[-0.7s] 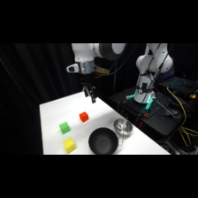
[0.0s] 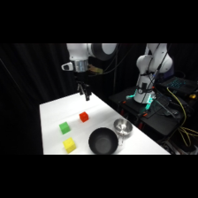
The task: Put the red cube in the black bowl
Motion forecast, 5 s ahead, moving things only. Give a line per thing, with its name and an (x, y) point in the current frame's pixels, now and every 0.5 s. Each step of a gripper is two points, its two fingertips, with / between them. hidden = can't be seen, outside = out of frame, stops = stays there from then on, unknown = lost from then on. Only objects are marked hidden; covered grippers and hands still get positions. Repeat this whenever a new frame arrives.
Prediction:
red cube: (84, 117) (84, 117) (84, 117) (84, 117) (84, 117) (84, 117) (84, 117) (85, 115) (85, 108) (87, 109) (91, 115)
gripper: (81, 94)/(87, 100) (74, 94)/(80, 98) (72, 101)/(77, 105) (74, 105)/(79, 110) (77, 109)/(81, 114) (80, 113)/(85, 118) (84, 116)/(86, 120) (85, 115)/(87, 118) (85, 107)/(87, 110) (84, 105)/(87, 109) (90, 113)/(93, 118)

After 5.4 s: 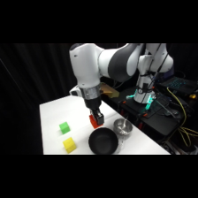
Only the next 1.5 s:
red cube: (97, 121) (105, 129) (105, 136) (101, 138)
gripper: (95, 119)/(99, 125) (104, 126)/(109, 133) (104, 132)/(110, 140) (101, 127)/(111, 138)

